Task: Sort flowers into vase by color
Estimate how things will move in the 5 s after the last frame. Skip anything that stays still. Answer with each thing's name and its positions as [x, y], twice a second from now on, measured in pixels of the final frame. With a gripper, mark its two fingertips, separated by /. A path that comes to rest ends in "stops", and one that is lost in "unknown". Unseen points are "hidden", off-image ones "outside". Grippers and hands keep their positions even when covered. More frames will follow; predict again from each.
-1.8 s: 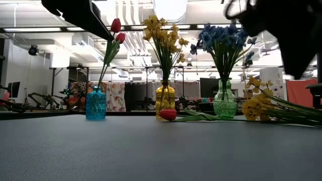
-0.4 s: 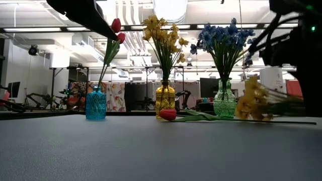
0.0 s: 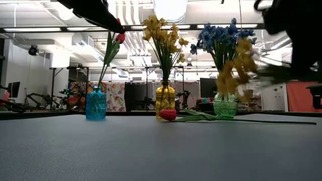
yellow flower bunch: [259, 71] [247, 1] [202, 0] [173, 0] [168, 0] [166, 2] [166, 6] [165, 12] [165, 19] [164, 24] [165, 26]
robot's left gripper: [124, 32]/[121, 30] [134, 13]/[127, 4] outside outside outside outside outside [163, 20]/[163, 20] [161, 23]/[161, 23] [164, 31]/[164, 31] [164, 33]/[164, 33]
robot's right gripper: [295, 75]/[295, 76] outside outside outside outside outside outside outside outside outside outside

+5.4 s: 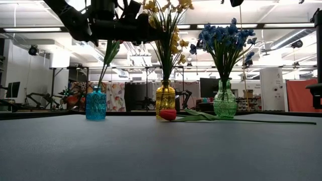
yellow flower bunch: [166, 29] [166, 32] [165, 34] [160, 35] [158, 36] [157, 35] [156, 34] [154, 33] [150, 30] [148, 31] [148, 33]
robot's left gripper: [166, 35]/[166, 35] [164, 43]/[164, 43] [164, 46]/[164, 46] [161, 42]/[161, 42] [159, 45]/[159, 45] [159, 45]/[159, 45] [157, 41]/[157, 41] [155, 46]/[155, 46] [145, 35]/[145, 35] [144, 44]/[144, 44] [145, 42]/[145, 42]
robot's right gripper: outside outside outside outside outside [179, 42]/[185, 49] [167, 76]/[177, 76] [160, 99]/[172, 98] [167, 91]/[178, 90] [168, 97]/[181, 96] [162, 85]/[174, 85]

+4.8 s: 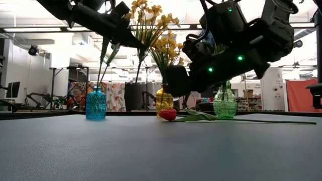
robot's right gripper: [165, 91]/[177, 89] [154, 89]/[166, 89] [146, 86]/[161, 84] [150, 84]/[167, 84] [152, 84]/[169, 86] [153, 89]/[170, 90] [155, 86]/[171, 87] [154, 84]/[169, 85] [153, 84]/[169, 86] [153, 84]/[166, 86] [155, 86]/[166, 88]

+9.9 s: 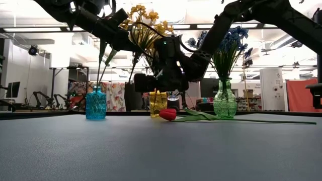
yellow flower bunch: [142, 36] [142, 36] [142, 36] [142, 36] [142, 36] [142, 36] [142, 36] [142, 36] [142, 37] [139, 39] [136, 36]
robot's left gripper: [139, 50]/[139, 50] [139, 50]/[139, 50] [139, 50]/[139, 50] [139, 50]/[139, 50] [139, 51]/[139, 51] [139, 51]/[139, 51] [139, 51]/[139, 51] [139, 51]/[139, 51] [138, 52]/[138, 52] [134, 54]/[134, 54] [132, 51]/[132, 51]

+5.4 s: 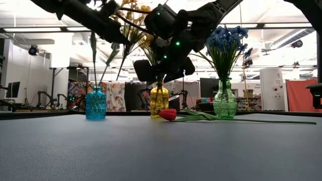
yellow flower bunch: [133, 31] [131, 21] [132, 1] [143, 5] [151, 15] [152, 23] [151, 25] [151, 26] [151, 26] [150, 25] [150, 24]
red tulip: [94, 56] [88, 55] stops
robot's left gripper: [130, 43]/[130, 43] [129, 34]/[129, 34] [131, 4]/[131, 4] outside [153, 18]/[153, 18] [152, 25]/[152, 25] [151, 29]/[151, 29] [151, 29]/[151, 29] [151, 29]/[151, 29] [151, 29]/[151, 29] [151, 24]/[151, 24]
robot's right gripper: [149, 83]/[163, 81] [149, 82]/[164, 78] [153, 84]/[166, 81] [162, 97]/[175, 97] [159, 86]/[171, 88] [156, 90]/[171, 91] [157, 91]/[175, 92] [154, 101]/[172, 101] [148, 102]/[166, 102] [149, 105]/[166, 106] [151, 106]/[165, 108]

